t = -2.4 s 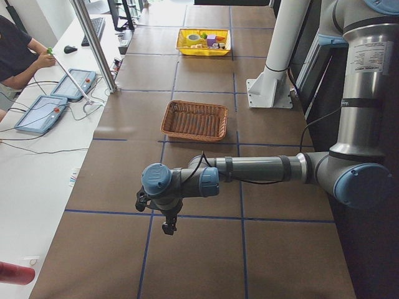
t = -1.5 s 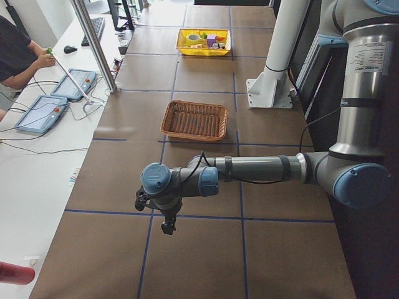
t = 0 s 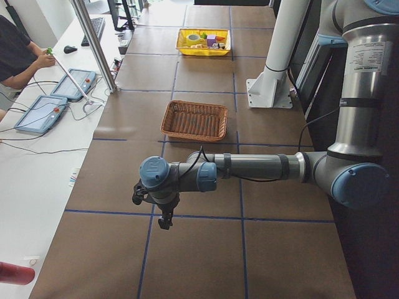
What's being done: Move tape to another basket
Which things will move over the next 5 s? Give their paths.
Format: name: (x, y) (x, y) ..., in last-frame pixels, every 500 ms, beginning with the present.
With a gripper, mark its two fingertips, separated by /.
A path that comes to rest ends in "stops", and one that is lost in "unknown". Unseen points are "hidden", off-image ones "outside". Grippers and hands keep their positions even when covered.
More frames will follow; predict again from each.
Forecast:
robot's left gripper: (170, 222)/(177, 199) (170, 220)/(177, 198) (168, 214)/(175, 192) (168, 212)/(175, 191) (168, 212)/(175, 191) (168, 213)/(175, 191) (169, 211)/(175, 189) (169, 210)/(175, 188) (169, 210)/(175, 188) (169, 210)/(175, 188) (169, 206)/(175, 184)
robot's right gripper: outside (191, 2)/outside (189, 13)/(188, 9) (190, 25)/(189, 21) (189, 36)/(188, 31) (189, 37)/(188, 32) (191, 38)/(190, 33) (192, 39)/(191, 34) (193, 40)/(192, 35) (192, 39)/(192, 38) (192, 32)/(192, 31)

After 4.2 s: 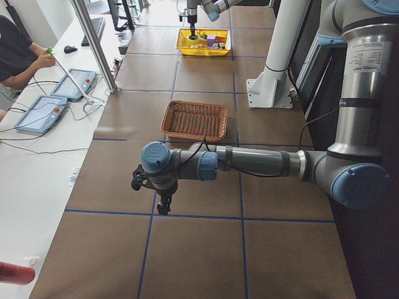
yellow tape roll: (193, 40) (193, 37) (193, 33) (196, 36) (199, 41) (203, 46) (207, 47) (213, 45) (219, 43) (226, 40) (229, 41)
robot's left gripper: (169, 210)/(175, 188) (169, 208)/(175, 186) (168, 204)/(174, 182) (164, 185)/(171, 165) (174, 158)/(176, 140) (183, 133)/(182, 116) (191, 109)/(188, 91) (205, 77)/(199, 60) (218, 56)/(212, 40) (224, 48)/(218, 32) (228, 44)/(221, 30)
robot's right gripper: (193, 40)/(192, 36) (192, 37)/(192, 36) (192, 29)/(192, 28) (185, 29)/(185, 28) (189, 42)/(190, 42) (204, 50)/(204, 51) (210, 51)/(211, 53) (216, 50)/(217, 52) (222, 46)/(222, 49) (226, 47)/(226, 49) (228, 49)/(228, 52)

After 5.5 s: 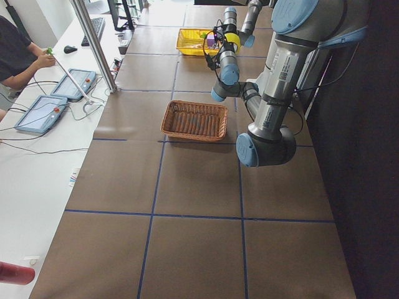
yellow tape roll: (231, 42) (230, 43) (229, 43) (228, 43) (227, 41) (223, 42) (218, 45) hidden hidden hidden (194, 110)
robot's left gripper: (228, 44)/(221, 30) (227, 42)/(221, 29) (227, 41)/(222, 30) (225, 36)/(224, 33) (225, 36)/(224, 33) (221, 35)/(220, 32) (208, 43)/(207, 40) (197, 58)/(196, 54) (191, 72)/(191, 69) (188, 92)/(188, 89) (196, 107)/(196, 104)
robot's right gripper: (230, 50)/(230, 53) (230, 50)/(231, 53) (231, 50)/(231, 53) (229, 43)/(231, 56) (229, 43)/(230, 56) (228, 43)/(230, 56) (221, 42)/(223, 55) (205, 49)/(206, 57) (189, 54)/(189, 53) (182, 49)/(181, 43) (178, 32)/(176, 26)

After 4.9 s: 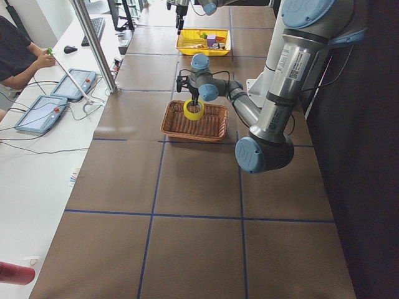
yellow tape roll: (194, 110) (195, 114) (196, 119) (197, 123) stops
robot's left gripper: (194, 105)/(194, 102) (199, 114)/(199, 112) (198, 118)/(198, 115) (196, 121)/(196, 112) (194, 114)/(196, 102) (180, 129)/(186, 116) (175, 162)/(181, 145) (181, 186)/(186, 167) (182, 206)/(186, 186) (185, 225)/(188, 203) (186, 228)/(188, 205)
robot's right gripper: (178, 35)/(177, 29) (177, 22)/(176, 18) (179, 19)/(177, 15) (180, 18)/(178, 13) (182, 16)/(179, 12) (185, 9)/(182, 5) (196, 1)/outside outside stops

